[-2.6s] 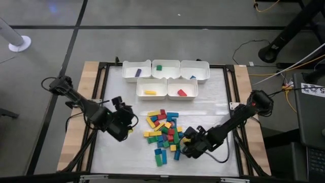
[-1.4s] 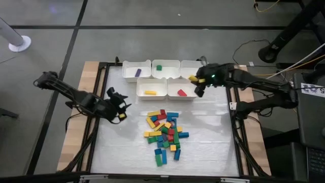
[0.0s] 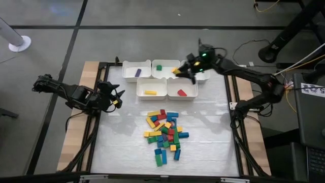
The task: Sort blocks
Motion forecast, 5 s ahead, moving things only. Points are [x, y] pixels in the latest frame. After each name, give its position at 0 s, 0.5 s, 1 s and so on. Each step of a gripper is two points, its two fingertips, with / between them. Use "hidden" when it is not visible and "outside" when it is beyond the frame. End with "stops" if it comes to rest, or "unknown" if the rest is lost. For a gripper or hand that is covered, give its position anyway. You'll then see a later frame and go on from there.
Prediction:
short yellow block: [176, 71] [160, 81] [159, 89] [163, 94] stops
red cube: [162, 112] [162, 112] [162, 112] [162, 112] [162, 112] [162, 112] [163, 112] [163, 112] [164, 111] [167, 109] [170, 106]
robot's left gripper: [120, 85]/[125, 90] [120, 85]/[125, 90] [120, 86]/[125, 91] [135, 89]/[138, 95] [157, 96]/[158, 102] [162, 107]/[163, 113] [162, 109]/[163, 115] [162, 107]/[163, 113] [162, 108]/[163, 114] [162, 109]/[164, 113] [167, 109]/[168, 112]
robot's right gripper: [175, 76]/[174, 73] [159, 83]/[159, 80] [157, 85]/[158, 80] [154, 77]/[155, 70] [159, 70]/[161, 63] [177, 71]/[180, 63] [183, 74]/[186, 67] [183, 75]/[186, 67] [183, 75]/[186, 67] [183, 75]/[186, 67] [186, 77]/[189, 69]

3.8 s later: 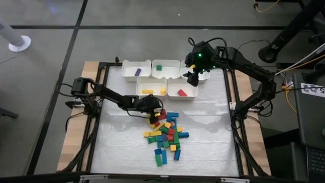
red cube: [163, 112] [166, 109] [169, 107] [172, 104] [172, 95] [171, 90] stops
robot's left gripper: [162, 107]/[163, 113] [162, 108]/[164, 114] [164, 109]/[165, 112] [172, 98]/[174, 101] [174, 81]/[177, 85] [171, 72]/[174, 75] [141, 51]/[145, 55] [135, 51]/[139, 55] [141, 59]/[144, 63] [144, 76]/[147, 80] [149, 90]/[150, 95]
robot's right gripper: [183, 75]/[186, 67] [183, 75]/[186, 67] [184, 75]/[187, 67] [188, 75]/[190, 66] [188, 74]/[190, 66] [192, 70]/[194, 62] [195, 64]/[200, 57] [191, 81]/[194, 75] [190, 119]/[191, 112] [187, 140]/[187, 132] [187, 141]/[187, 133]

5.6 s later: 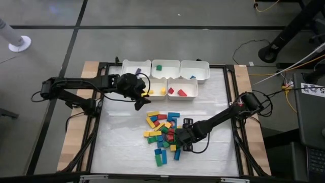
robot's left gripper: [149, 96]/[151, 102] [149, 96]/[150, 101] [149, 95]/[150, 101] [150, 95]/[150, 101] [150, 95]/[150, 101] [149, 92]/[151, 98] [151, 95]/[152, 101] [153, 107]/[154, 113] [153, 110]/[154, 116] [152, 110]/[154, 115] [154, 110]/[157, 114]
robot's right gripper: [183, 140]/[183, 132] [185, 140]/[185, 137] [186, 118]/[187, 114] [196, 72]/[199, 69] [197, 63]/[201, 61] [195, 67]/[200, 63] [194, 68]/[200, 63] [193, 71]/[197, 65] stops

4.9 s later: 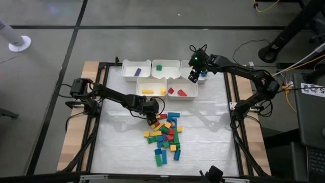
long yellow block: [154, 113] [156, 114] [156, 114] [155, 114] [156, 113] [157, 107] [158, 101] [154, 87] stops
robot's left gripper: [153, 110]/[155, 114] [155, 107]/[158, 112] [154, 108]/[156, 112] [155, 108]/[158, 112] [156, 110]/[158, 115] [155, 112]/[157, 115] [158, 100]/[159, 102] [153, 84]/[156, 87] stops
robot's right gripper: [191, 72]/[195, 67] [191, 72]/[195, 67] [191, 72]/[195, 67] [191, 72]/[195, 67] [191, 72]/[195, 67] [190, 74]/[193, 68] [192, 74]/[195, 68] [193, 91]/[195, 85] [182, 108]/[184, 102] [177, 122]/[182, 119] [173, 123]/[179, 121]

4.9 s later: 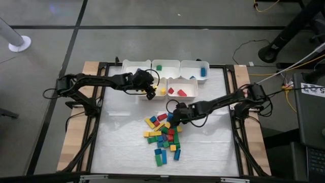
long yellow block: [150, 123] [150, 123] [150, 123] [150, 123] [150, 123] [150, 123] [150, 123] [150, 123] [151, 122] [149, 119] [145, 113]
robot's left gripper: [153, 84]/[156, 88] [153, 84]/[156, 88] [152, 84]/[155, 89] [148, 87]/[149, 92] [147, 91]/[148, 96] [148, 101]/[147, 107] [148, 113]/[146, 118] [149, 118]/[147, 123] [150, 120]/[147, 124] [145, 119]/[144, 121] [145, 109]/[144, 111]
robot's right gripper: [173, 122]/[179, 121] [174, 123]/[179, 121] [170, 119]/[171, 119] [180, 96]/[180, 96] [196, 65]/[197, 64] [197, 58]/[199, 57] [196, 58]/[199, 57] [192, 62]/[194, 61] [180, 78]/[182, 76] [182, 99]/[183, 96] [178, 111]/[179, 107]

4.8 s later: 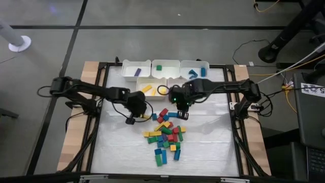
long yellow block: [145, 116] [146, 107] [146, 98] [147, 91] stops
robot's left gripper: [144, 116]/[143, 117] [144, 94]/[144, 96] [143, 87]/[143, 89] [143, 86]/[143, 89] [143, 86]/[143, 89] [143, 86]/[143, 89] [143, 86]/[143, 89] [143, 86]/[143, 89] [143, 86]/[143, 89] [144, 85]/[145, 87] [151, 98]/[150, 100]
robot's right gripper: [179, 107]/[180, 104] [177, 114]/[177, 111] [175, 129]/[176, 121] [176, 135]/[176, 127] [173, 134]/[174, 126] [175, 134]/[175, 127] [175, 132]/[175, 129] [176, 130]/[176, 127] [174, 102]/[174, 98] [176, 88]/[176, 83] [177, 87]/[177, 79]

